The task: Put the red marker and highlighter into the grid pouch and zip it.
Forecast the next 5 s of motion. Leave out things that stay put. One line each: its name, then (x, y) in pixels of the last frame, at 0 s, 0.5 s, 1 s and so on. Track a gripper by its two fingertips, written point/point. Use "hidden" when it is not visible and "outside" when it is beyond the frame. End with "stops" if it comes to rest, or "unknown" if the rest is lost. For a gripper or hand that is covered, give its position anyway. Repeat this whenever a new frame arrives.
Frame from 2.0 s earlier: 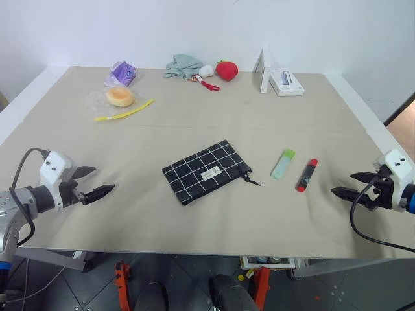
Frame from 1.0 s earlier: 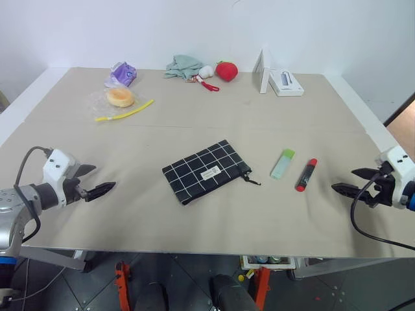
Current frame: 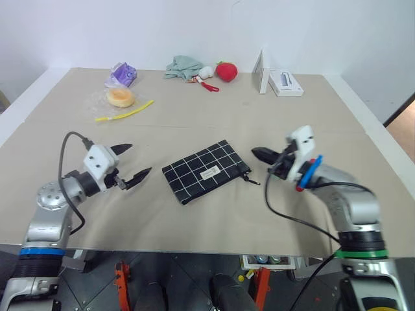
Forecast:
black grid pouch: (207, 171) (207, 171) (206, 171) (206, 169) (207, 165) (209, 163) (210, 162) (210, 161) (210, 161) (211, 159) (215, 160)
red and black marker: (307, 175) (307, 175) (305, 176) (306, 176) (307, 177) (311, 178) (314, 178) (315, 179) stops
green highlighter: (283, 164) (283, 164) (281, 165) (282, 165) (283, 166) hidden (290, 167) stops
left gripper: (133, 145)/(152, 168) (174, 189)/(170, 159) (185, 192)/(188, 169) (198, 183)/(202, 169) (202, 178)/(203, 174) (203, 176)/(204, 172) (205, 175)/(206, 172) (206, 174)/(207, 171) stops
right gripper: (252, 150)/(255, 148) (234, 166)/(237, 163) (232, 167)/(235, 164) (231, 167)/(234, 164) (232, 167)/(235, 165) (251, 150)/(266, 146) (239, 176)/(249, 167) (245, 172)/(249, 168) (228, 176)/(230, 174) (212, 178)/(214, 174) (253, 164)/(265, 162)

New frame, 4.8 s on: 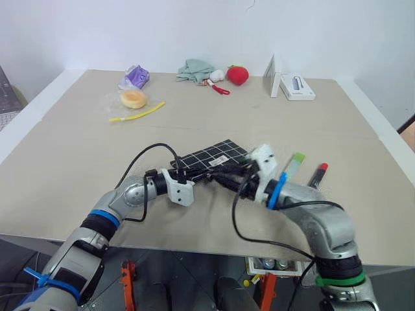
black grid pouch: (213, 159) (219, 161) (220, 161) (222, 161) (231, 159) (234, 160) stops
red and black marker: (317, 179) (317, 179) (318, 181) (316, 178) (285, 165) (277, 161) (283, 159) (287, 157) (291, 156) (295, 156) (290, 161)
green highlighter: (292, 168) (292, 168) (294, 168) (295, 168) (298, 170) stops
left gripper: (208, 174)/(209, 170) (211, 175)/(212, 172) (213, 175)/(214, 172) (214, 174)/(215, 172) (222, 165)/(223, 166) (225, 161)/(226, 163) stops
right gripper: (210, 176)/(215, 168) (318, 146)/(342, 153) (313, 166)/(333, 170) (309, 181)/(320, 182) (286, 172)/(291, 165) (282, 169)/(285, 158) (288, 167)/(291, 156) (292, 165)/(296, 154) (297, 164)/(300, 153) (302, 164)/(304, 153) (296, 169)/(299, 158)

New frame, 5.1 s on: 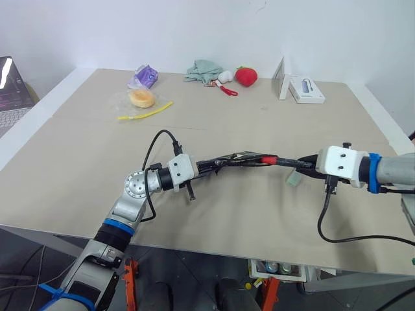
black grid pouch: (238, 160) (241, 165) (243, 167) (243, 164) (242, 161) (236, 157) (232, 155) (231, 155) (231, 154) (241, 157) (248, 161)
red and black marker: (289, 163) (247, 168) hidden hidden hidden hidden hidden hidden hidden hidden hidden
green highlighter: (298, 172) hidden (301, 172) (300, 172) (300, 172) (300, 172) (299, 172) (298, 172) (309, 154) (289, 127) (293, 157)
left gripper: (228, 160)/(229, 163) (233, 165)/(235, 168) (234, 167)/(235, 170) (232, 165)/(234, 168) (231, 163)/(232, 166) (225, 160)/(227, 163) (222, 158)/(223, 161) (220, 158)/(222, 161) (221, 158)/(222, 161) (227, 161)/(228, 165) (232, 164)/(233, 167)
right gripper: (295, 170)/(298, 159) (250, 173)/(250, 164) (246, 174)/(247, 167) (256, 160)/(264, 140) (266, 146)/(282, 113) (280, 161)/(304, 144) (283, 179)/(309, 178) (281, 181)/(305, 181) (301, 165)/(314, 165) (300, 144)/(309, 127) (308, 167)/(311, 152)

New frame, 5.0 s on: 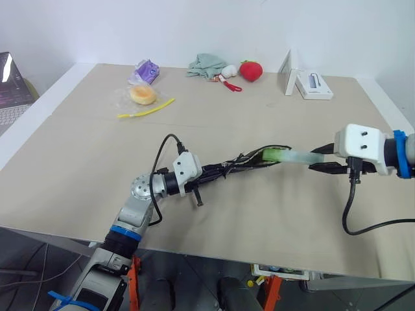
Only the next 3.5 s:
black grid pouch: (248, 161) (255, 169) (261, 170) (260, 173) (259, 175) (260, 170) (256, 178) (251, 190)
green highlighter: (293, 157) (267, 170) (260, 175) (260, 175) hidden hidden hidden hidden
left gripper: (232, 164)/(233, 167) (242, 172)/(243, 176) (247, 173)/(248, 176) (247, 173)/(248, 177) (247, 173)/(248, 176) (248, 171)/(249, 175) (241, 173)/(244, 188) (232, 175)/(239, 205)
right gripper: (308, 167)/(311, 152) (278, 177)/(277, 161) (267, 185)/(268, 147) (255, 184)/(256, 154) (243, 178)/(246, 165) (285, 156)/(286, 151) (296, 153)/(304, 139) (301, 153)/(315, 129)

